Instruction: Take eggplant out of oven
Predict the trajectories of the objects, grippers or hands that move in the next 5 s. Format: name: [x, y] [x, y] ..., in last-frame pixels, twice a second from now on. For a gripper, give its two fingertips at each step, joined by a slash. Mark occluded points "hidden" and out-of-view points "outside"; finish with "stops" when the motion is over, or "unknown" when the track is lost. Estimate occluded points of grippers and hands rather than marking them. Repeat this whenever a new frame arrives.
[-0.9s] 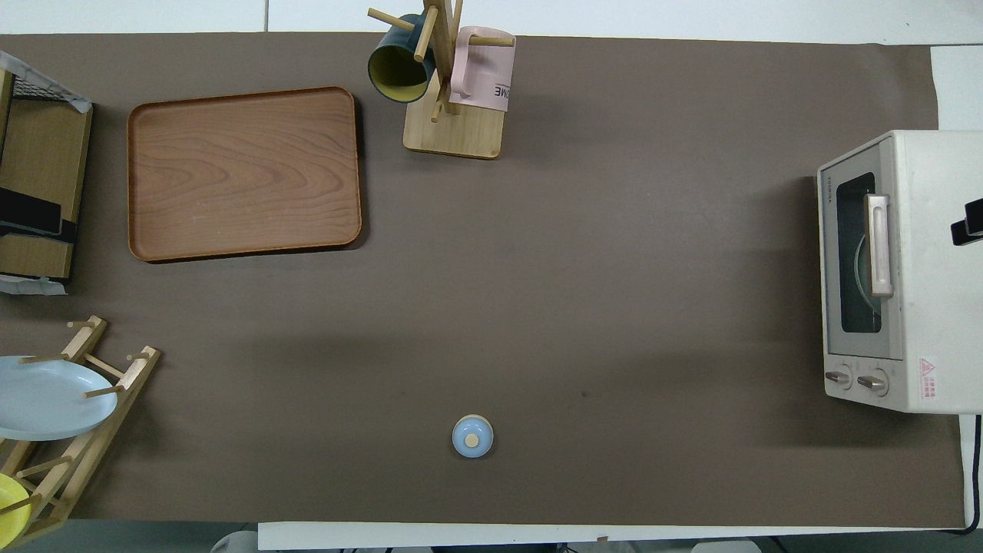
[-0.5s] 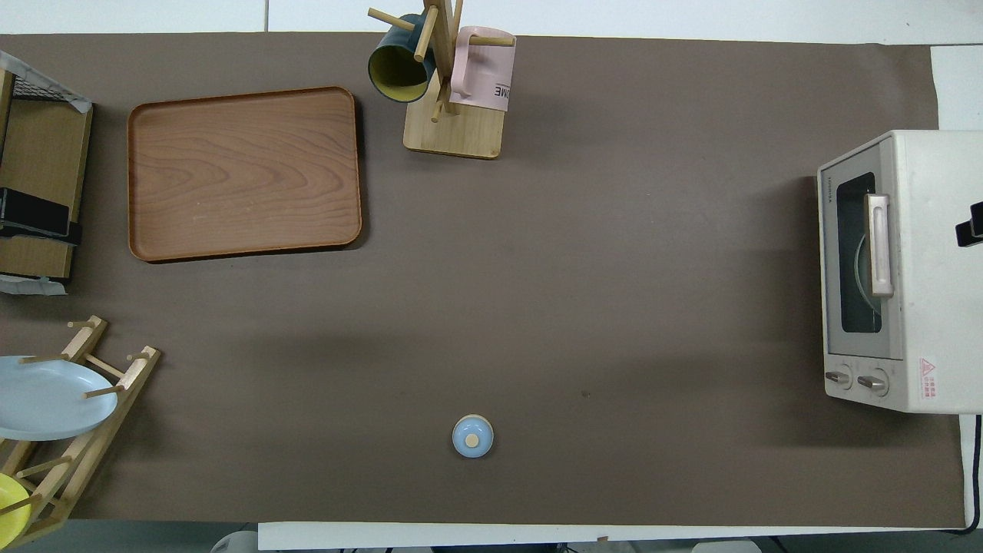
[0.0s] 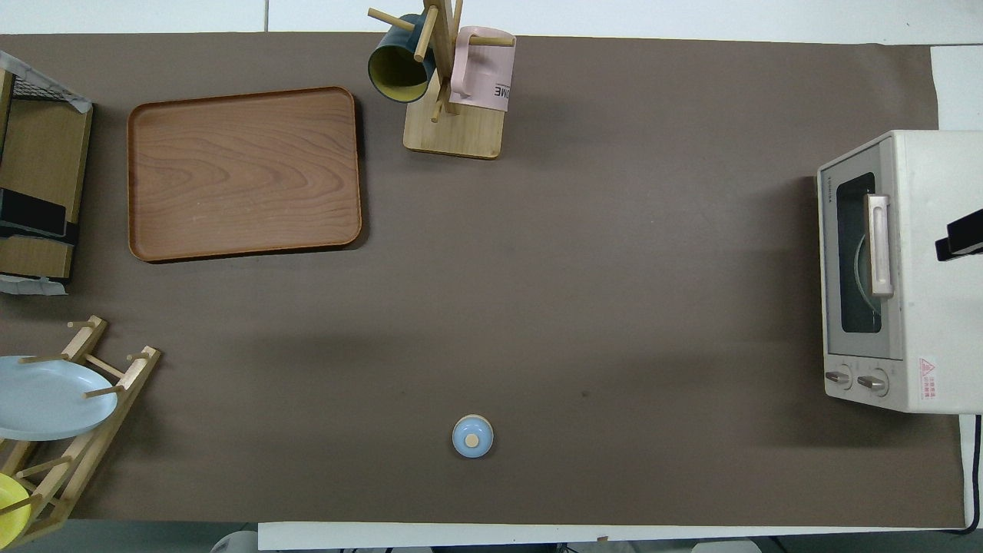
toaster oven door: [860, 249] [860, 249] [859, 249] [839, 251] [794, 256] [774, 261] stops
pale green plate: [906, 273] [906, 273] [906, 273] hidden [878, 275] [859, 275] hidden hidden hidden hidden hidden
robot's right gripper: outside/[942, 249] [888, 234]/[887, 234] [884, 248]/[884, 248] [845, 247]/[845, 247] [742, 238]/[742, 238] [712, 237]/[710, 237] [771, 238]/[736, 236] [800, 262]/[766, 263] [792, 263]/[790, 263] [707, 244]/[705, 244] [492, 247]/[491, 246]

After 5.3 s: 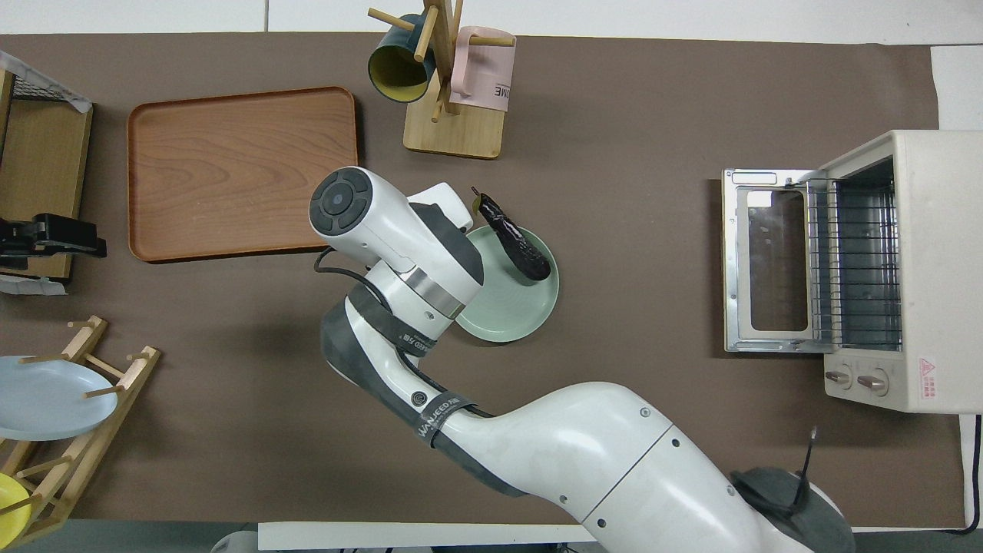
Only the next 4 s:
toaster oven door: [774, 261] [774, 261] [774, 261] [774, 261] [774, 261] [774, 261] [774, 261] hidden [860, 249]
pale green plate: [501, 284] [459, 280] stops
dark purple eggplant: [515, 240] [479, 240] [478, 240] [478, 240] [412, 218] [286, 179] [236, 150] [267, 148] [283, 140]
robot's left gripper: [98, 246]/[23, 259] [167, 237]/[100, 257] [385, 233]/[333, 260] [492, 233]/[448, 259] [466, 243]/[444, 256] [257, 181]/[232, 189] [245, 164]/[220, 166] [231, 162]/[165, 163] [143, 172]/[71, 185]
robot's right gripper: [442, 274]/[440, 273] [415, 252]/[391, 241] [579, 210]/[567, 208] [685, 246]/[684, 246] [698, 256]/[697, 256] [710, 257]/[710, 257] [719, 253]/[718, 253] [802, 238]/[794, 239] [908, 233]/[840, 239]

